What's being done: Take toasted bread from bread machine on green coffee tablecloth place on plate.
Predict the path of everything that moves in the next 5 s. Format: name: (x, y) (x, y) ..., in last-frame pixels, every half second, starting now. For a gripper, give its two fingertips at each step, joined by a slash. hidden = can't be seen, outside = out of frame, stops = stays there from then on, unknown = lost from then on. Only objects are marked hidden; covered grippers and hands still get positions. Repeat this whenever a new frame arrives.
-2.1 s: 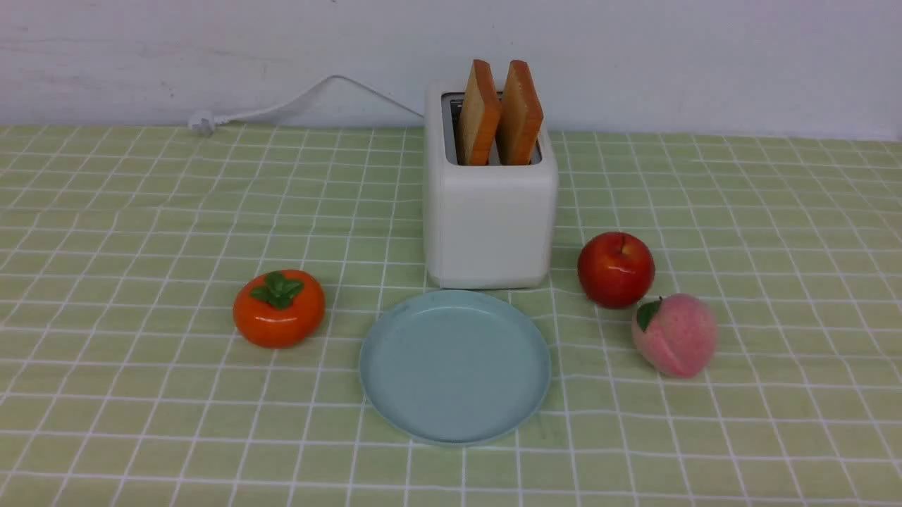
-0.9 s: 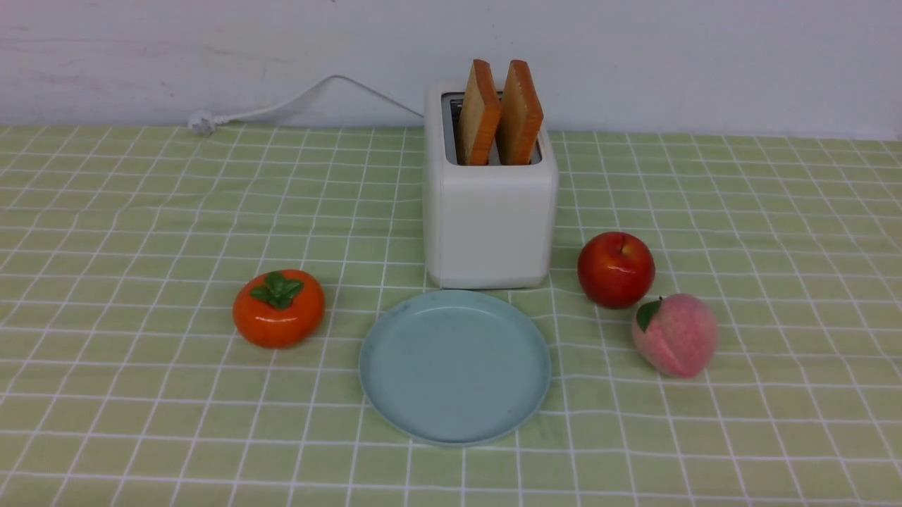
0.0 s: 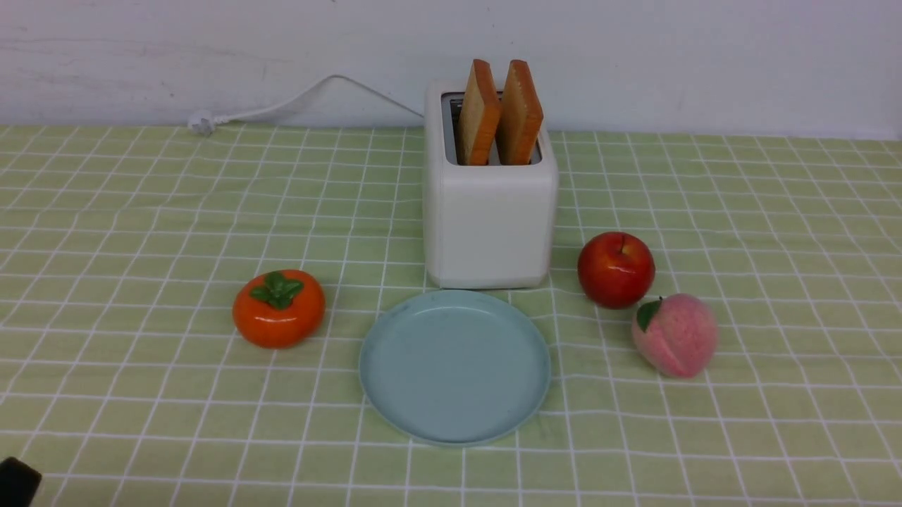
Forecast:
slice of toast: (478, 121) (478, 121) (478, 121) (478, 121) (478, 121) (478, 121) (478, 121) (474, 120) (467, 119) (458, 83) (521, 73)
robot's left gripper: (0, 491)/(22, 477) outside (80, 225)/(80, 225) (374, 135)/(375, 135) (472, 119)/(526, 129) (473, 107)/(522, 117) (475, 98)/(521, 107) (466, 98)/(492, 103) (458, 103)/(476, 106) (458, 82)/(470, 83) outside

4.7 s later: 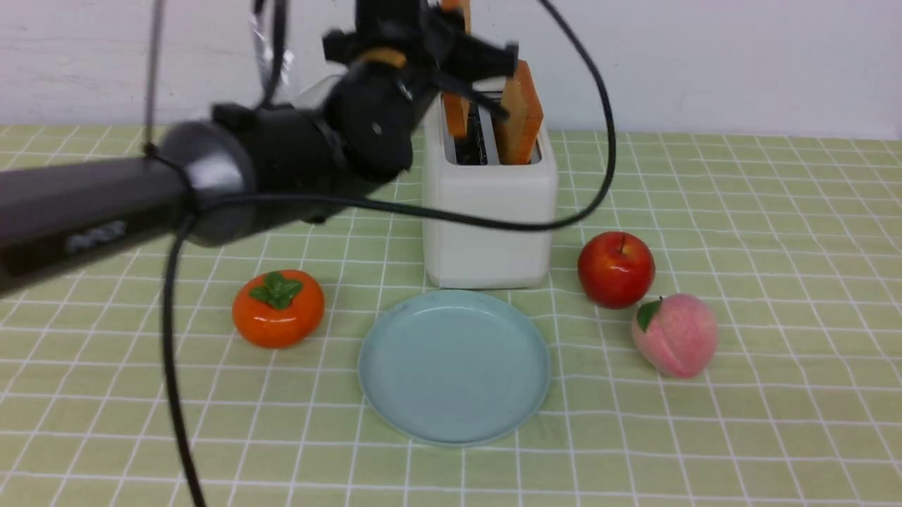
slice of toast: (454, 59) (565, 83) (513, 292) (504, 349) (493, 351) (477, 352) (468, 357) (458, 362) stops
robot's left gripper: (445, 2)/(458, 3) outside (485, 264)/(498, 267) (490, 279)/(502, 280) (466, 286)/(493, 288) (442, 286)/(498, 296) (401, 220)/(439, 231) (295, 175)/(295, 175) outside outside outside
robot's right gripper: outside outside outside outside outside outside outside (860, 406)/(863, 404) (641, 195)/(646, 194) (521, 92)/(565, 93) (515, 123)/(535, 123)

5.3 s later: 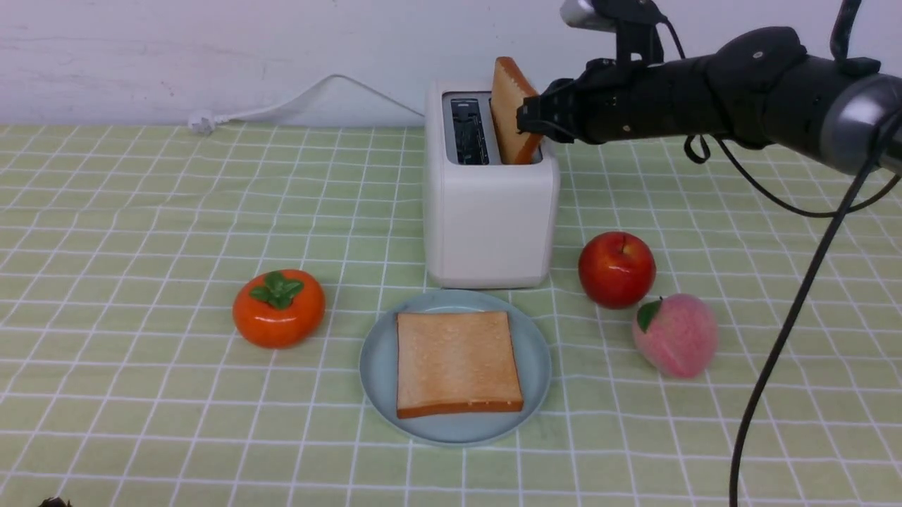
slice of toast: (514, 118) (507, 17) (435, 335) (430, 339) (445, 361) stops
robot's right gripper: (523, 115)/(533, 115) outside (468, 295)/(478, 296) (457, 308)/(471, 311) (527, 262)/(567, 269) (889, 252)/(889, 252) outside outside outside outside outside

